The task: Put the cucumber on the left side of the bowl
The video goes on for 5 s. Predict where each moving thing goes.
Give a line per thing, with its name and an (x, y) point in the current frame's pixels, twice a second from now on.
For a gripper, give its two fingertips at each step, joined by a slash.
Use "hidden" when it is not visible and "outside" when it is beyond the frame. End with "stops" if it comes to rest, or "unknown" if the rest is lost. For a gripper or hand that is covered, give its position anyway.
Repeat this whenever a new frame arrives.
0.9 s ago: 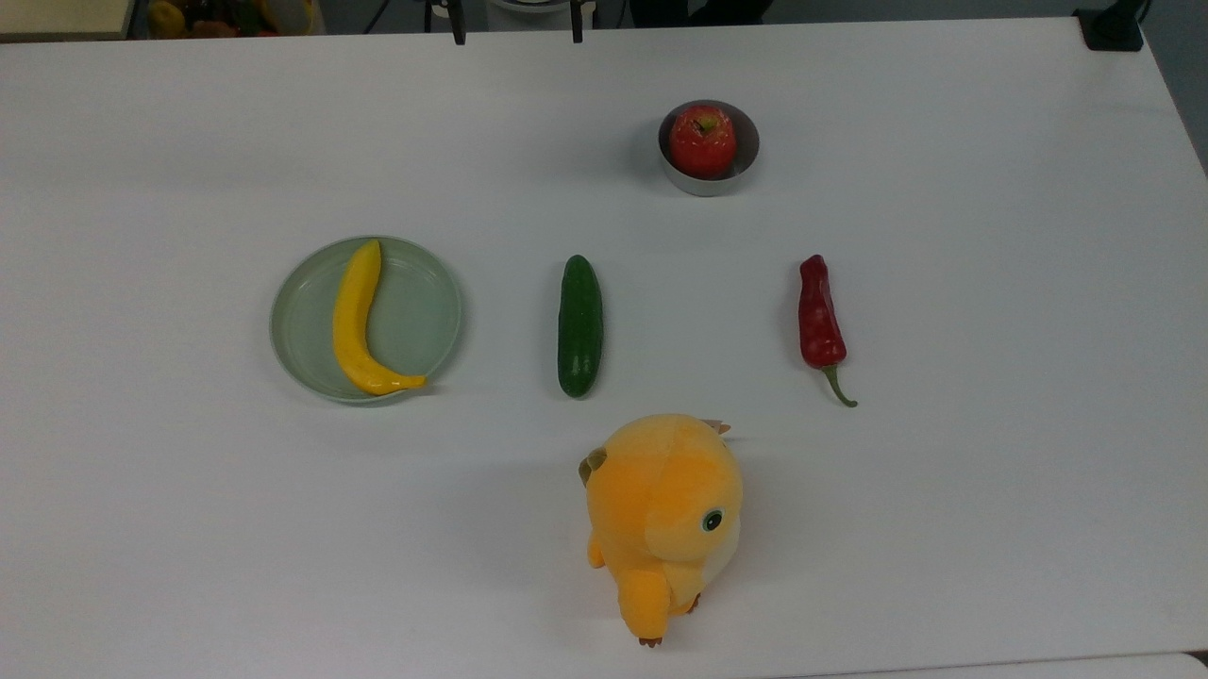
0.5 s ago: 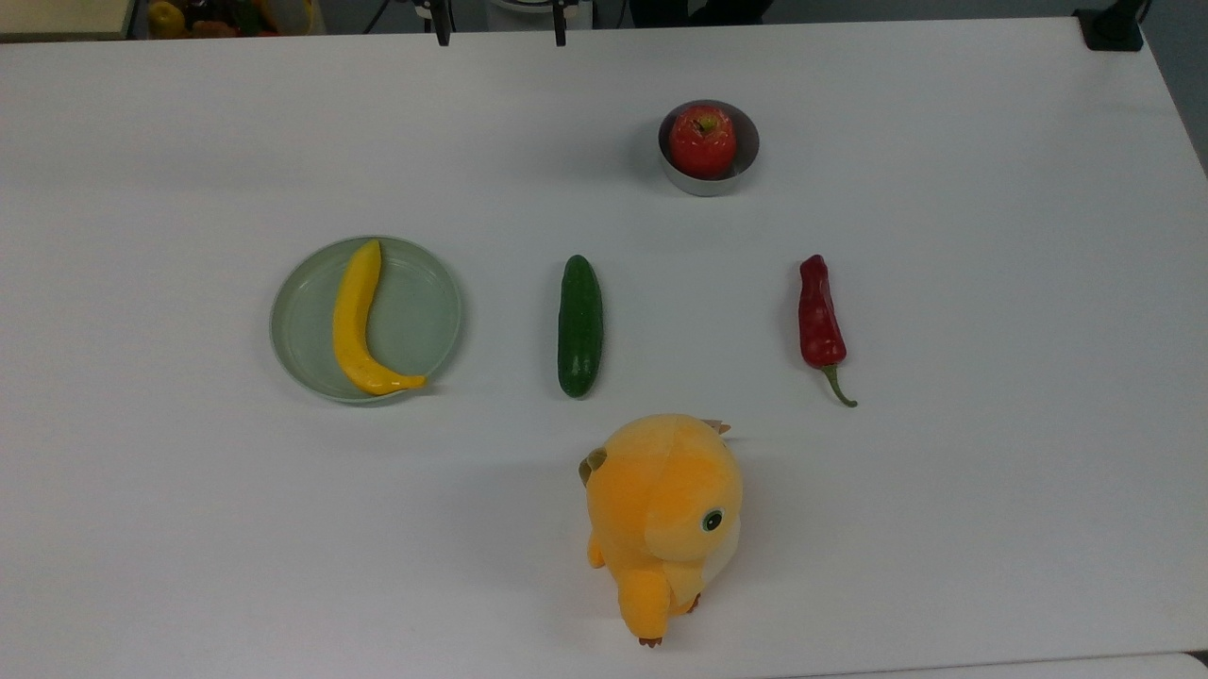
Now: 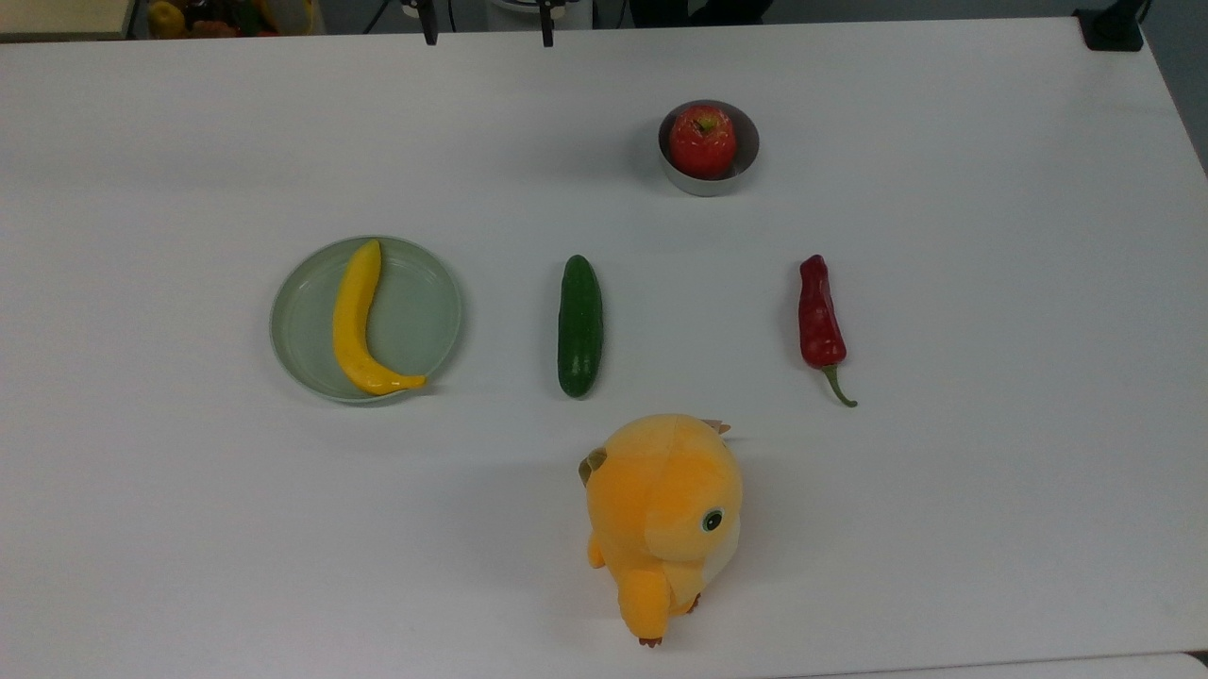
green cucumber: (579, 326) (579, 326) (579, 326) (579, 326) (579, 325) (609, 280) (721, 159) (799, 135) (790, 159) stops
gripper: (439, 48)/(543, 46) (443, 75)/(543, 67) (464, 199)/(556, 189) (518, 301)/(601, 288) (551, 333)/(616, 320) (564, 298)/(605, 290) (704, 144)/(746, 134) (782, 126)/(819, 120) (767, 150)/(820, 143) (749, 97)/(830, 94) (577, 16)/(676, 26)

